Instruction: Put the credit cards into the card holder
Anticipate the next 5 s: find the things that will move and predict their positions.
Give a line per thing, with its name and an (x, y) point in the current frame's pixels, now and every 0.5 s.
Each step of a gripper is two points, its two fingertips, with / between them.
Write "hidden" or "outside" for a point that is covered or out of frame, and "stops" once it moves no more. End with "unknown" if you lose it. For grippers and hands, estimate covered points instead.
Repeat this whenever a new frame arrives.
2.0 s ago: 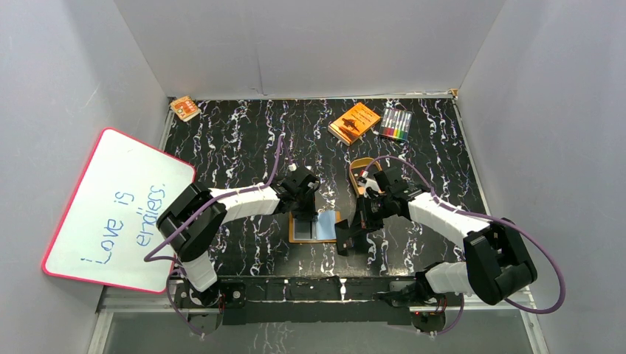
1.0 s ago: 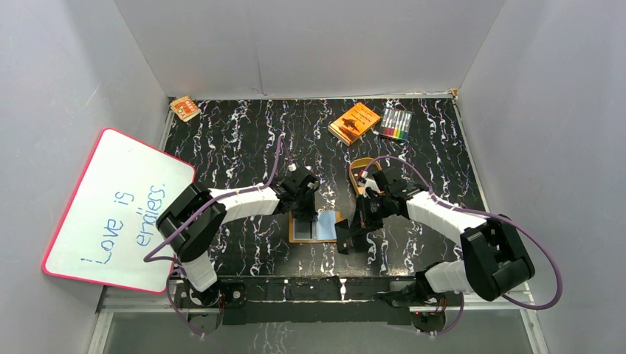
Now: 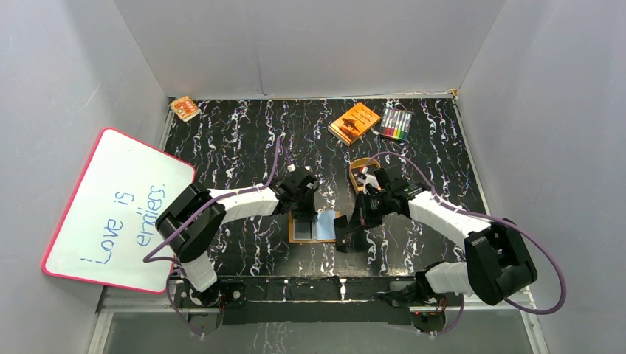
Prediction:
orange card holder: (315, 227) (315, 227) (315, 227) (315, 227) (307, 228) (302, 230) (302, 230) (302, 230) (302, 230) (288, 234) (285, 234)
black credit card: (341, 234) (340, 235) (341, 234) (341, 232) (345, 228) (349, 227) (349, 227) (349, 226) (341, 234) (329, 235) (319, 241)
robot's left gripper: (315, 219)/(316, 219) (315, 219)/(316, 219) (315, 219)/(316, 219) (315, 219)/(316, 219) (305, 219)/(323, 217) (298, 221)/(322, 222) (294, 221)/(317, 227) (301, 224)/(315, 228) (309, 226)/(309, 226) (295, 230)/(295, 230) (291, 230)/(291, 230)
robot's right gripper: (347, 230)/(347, 230) (346, 231)/(346, 231) (346, 234)/(346, 234) (344, 236)/(344, 236) (351, 225)/(351, 225) (354, 224)/(354, 224) (354, 224)/(354, 224) (355, 224)/(355, 224) (349, 230)/(349, 230) (335, 232)/(335, 232) (328, 238)/(328, 238)

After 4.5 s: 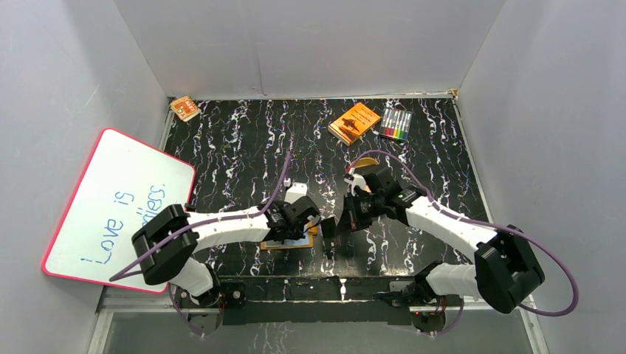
black credit card: (329, 235) (319, 241) (313, 242) (306, 241) (298, 239) (291, 237) (294, 234) (292, 235) (289, 233) (287, 228) (286, 228)
robot's left gripper: (295, 230)/(295, 230) (291, 230)/(291, 230) (291, 229)/(291, 229) (285, 229)/(295, 229) (274, 220)/(294, 220) (267, 221)/(282, 219) (249, 225)/(262, 220) (244, 235)/(256, 228) (246, 235)/(258, 229) (250, 234)/(261, 228) (253, 232)/(263, 227)
robot's right gripper: (335, 232)/(335, 232) (327, 238)/(327, 238) (317, 238)/(317, 238) (309, 237)/(309, 237) (300, 235)/(300, 235) (295, 236)/(295, 236) (299, 228)/(299, 228) (297, 232)/(297, 232) (294, 231)/(294, 231) (292, 227)/(292, 227) (291, 226)/(291, 226)

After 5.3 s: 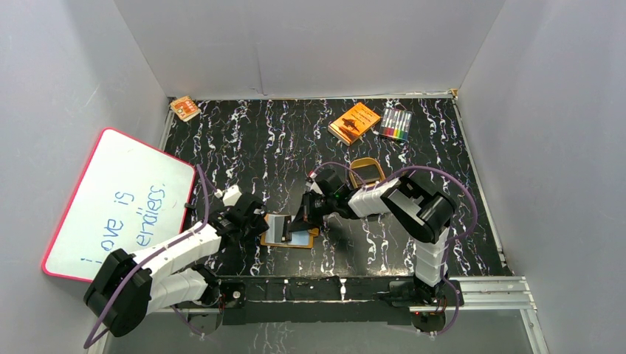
robot's left gripper: (256, 232)/(265, 226) (258, 232)/(268, 226) (260, 233)/(268, 227) (250, 238)/(260, 232) (254, 234)/(262, 229) (259, 232)/(262, 230) (262, 232)/(263, 231) (248, 236)/(259, 230) (242, 221)/(264, 211) stops
robot's right gripper: (289, 229)/(289, 229) (286, 228)/(290, 230) (280, 229)/(285, 231) (288, 228)/(295, 229) (295, 227)/(295, 227) (288, 228)/(288, 228) (285, 230)/(285, 230) (292, 208)/(297, 208) (361, 179)/(376, 185) (367, 176)/(377, 189) (366, 175)/(373, 189)

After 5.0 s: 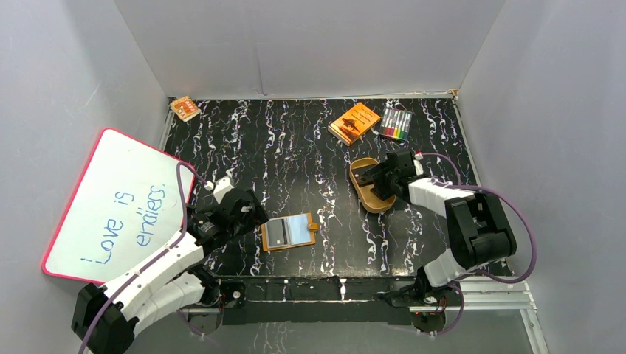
black credit card: (366, 175) (366, 175) (366, 175) (366, 175) (366, 174) (366, 173) (367, 172) (369, 162) (343, 165) (333, 181) (328, 183)
robot's left gripper: (244, 225)/(265, 213) (244, 225)/(265, 214) (244, 227)/(265, 216) (245, 227)/(265, 216) (245, 229)/(265, 217) (245, 229)/(265, 217) (243, 228)/(264, 217) (240, 209)/(261, 198) (279, 177)/(294, 176) (313, 178)/(319, 182) (322, 183)/(323, 184)
robot's right gripper: (366, 174)/(373, 189) (365, 176)/(370, 185) (367, 180)/(369, 185) (367, 181)/(369, 184) (369, 181)/(369, 181) (371, 177)/(371, 177) (374, 175)/(374, 175) (373, 162)/(373, 162) (350, 174)/(350, 174) (343, 185)/(343, 185) (338, 187)/(338, 187)

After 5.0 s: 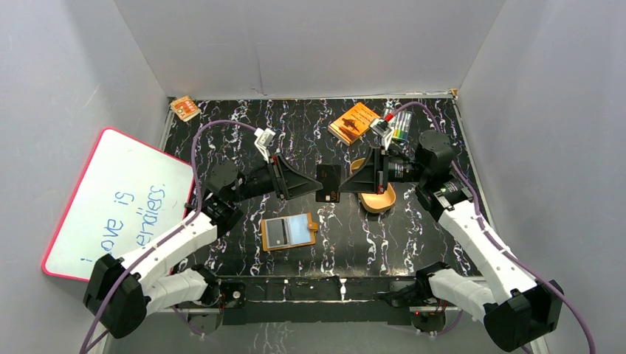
black credit card: (328, 183) (326, 183) (325, 183) (324, 184) (328, 205) (329, 226) (320, 244) (325, 242) (325, 241) (319, 244) (314, 245)
robot's left gripper: (322, 183)/(323, 184) (323, 184)/(323, 184) (322, 185)/(322, 185) (321, 185)/(321, 185) (297, 196)/(311, 194) (285, 229)/(305, 226) (277, 226)/(296, 223) (285, 223)/(302, 222) (288, 221)/(298, 222) (292, 219)/(292, 219) (292, 219)/(292, 219)
robot's right gripper: (338, 187)/(338, 187) (335, 186)/(335, 186) (333, 186)/(333, 185) (328, 185)/(328, 185) (339, 184)/(339, 184) (334, 226)/(334, 226) (323, 242)/(323, 242) (328, 239)/(328, 239) (333, 238)/(333, 238) (329, 245)/(329, 245) (313, 237)/(313, 237)

